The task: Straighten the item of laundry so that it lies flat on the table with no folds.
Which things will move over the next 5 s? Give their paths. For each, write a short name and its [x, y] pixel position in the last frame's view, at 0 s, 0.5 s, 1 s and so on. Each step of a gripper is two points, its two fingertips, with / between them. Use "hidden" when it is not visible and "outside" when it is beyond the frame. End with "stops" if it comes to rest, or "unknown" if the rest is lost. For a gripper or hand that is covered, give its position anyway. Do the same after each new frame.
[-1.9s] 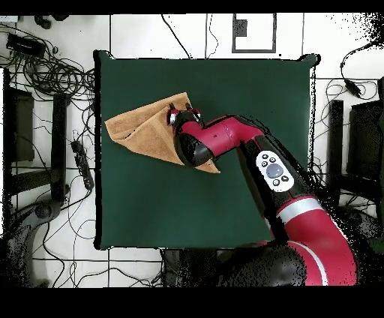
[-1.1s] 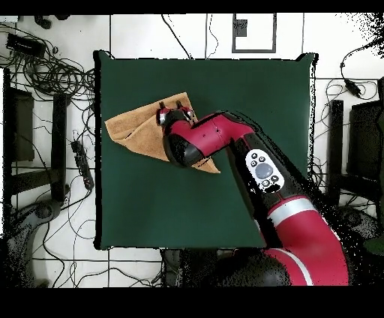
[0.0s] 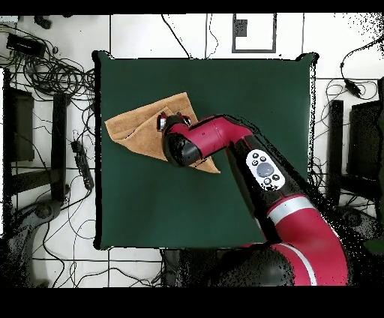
tan towel: [163, 131] [163, 131] [163, 131] [160, 128] [159, 126] stops
robot gripper: [163, 112]/[178, 113] [158, 113]/[173, 113] [158, 118]/[172, 117] [154, 114]/[168, 113] [156, 111]/[163, 111] [156, 111]/[162, 111] [150, 112]/[157, 111] [149, 112]/[156, 111] [154, 109]/[160, 109] [154, 109]/[160, 109] [158, 112]/[164, 112]

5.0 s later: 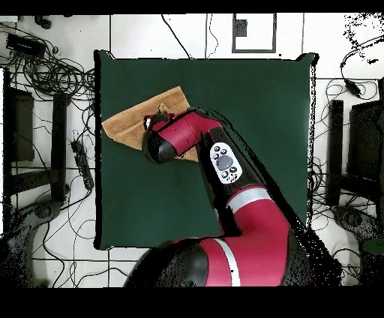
tan towel: [160, 125] [165, 129] [167, 133] [164, 135] [161, 138] [159, 139] [159, 143] [156, 148] [153, 160] [145, 175] [144, 179]
robot gripper: [158, 113]/[164, 112] [172, 127]/[177, 127] [175, 146]/[180, 146] [165, 159]/[170, 159] [150, 165]/[155, 165] [141, 170]/[146, 169] [140, 177]/[144, 176] [138, 187]/[143, 186] [120, 201]/[125, 200] [105, 218]/[113, 217] [103, 226]/[116, 224]

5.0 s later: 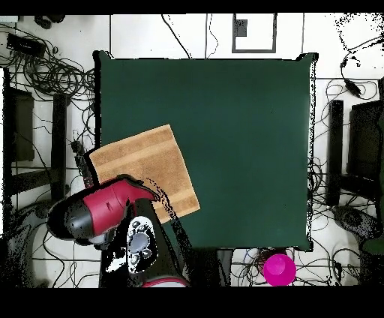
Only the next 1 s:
robot gripper: [103, 226]/[116, 224] [108, 219]/[124, 216] [131, 188]/[148, 178]

